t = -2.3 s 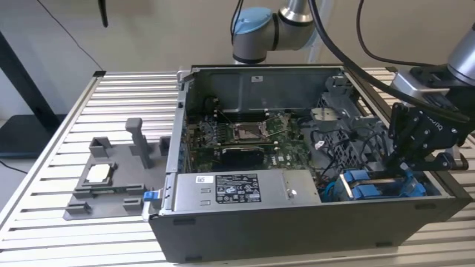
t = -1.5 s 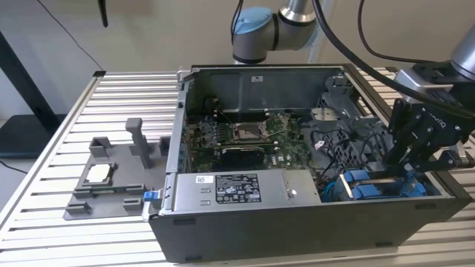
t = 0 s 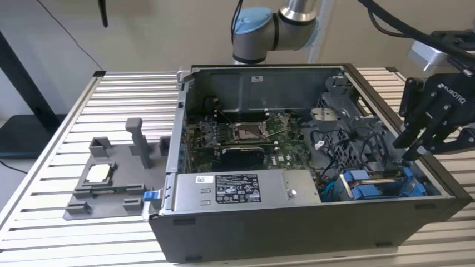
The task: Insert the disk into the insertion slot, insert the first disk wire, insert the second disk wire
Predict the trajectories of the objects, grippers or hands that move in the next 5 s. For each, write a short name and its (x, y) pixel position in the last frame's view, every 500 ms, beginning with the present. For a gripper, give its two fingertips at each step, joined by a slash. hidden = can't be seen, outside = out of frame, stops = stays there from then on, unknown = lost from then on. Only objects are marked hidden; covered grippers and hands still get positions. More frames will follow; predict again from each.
gripper: (398, 148)/(407, 159) (400, 143)/(409, 155) (397, 138)/(405, 149) (392, 132)/(399, 142) (387, 128)/(395, 138) (382, 127)/(390, 137) (376, 127)/(383, 137) (369, 127)/(375, 137) (361, 126)/(368, 136) (354, 126)/(360, 135) (349, 125)/(355, 135)

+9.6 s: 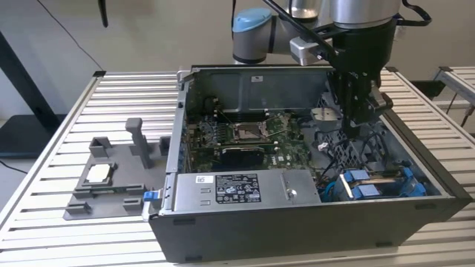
gripper: (348, 132)/(350, 134) (348, 132)/(350, 134) (348, 132)/(350, 134) (348, 132)/(350, 134) (348, 132)/(352, 136) (349, 134)/(354, 138) (351, 135)/(356, 139) (353, 136)/(355, 138) (353, 136)/(355, 138) (354, 137)/(356, 139) (357, 139)/(359, 141)

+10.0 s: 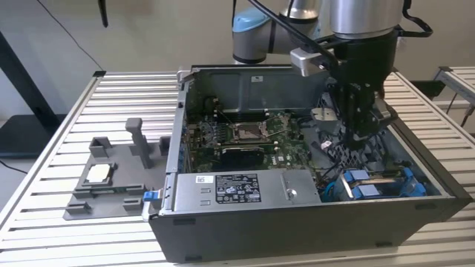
black disk cable connector: (354, 147) (357, 151) (360, 155) (363, 159) (365, 161) (366, 162) (368, 163) (369, 164) (371, 166) stops
gripper: (351, 145)/(353, 147) (354, 149)/(356, 151) (357, 154)/(359, 157) (359, 158)/(362, 160) (361, 158)/(364, 160) (363, 158)/(365, 160) (365, 160)/(367, 162) (365, 163)/(367, 166) (369, 164)/(371, 167) stops

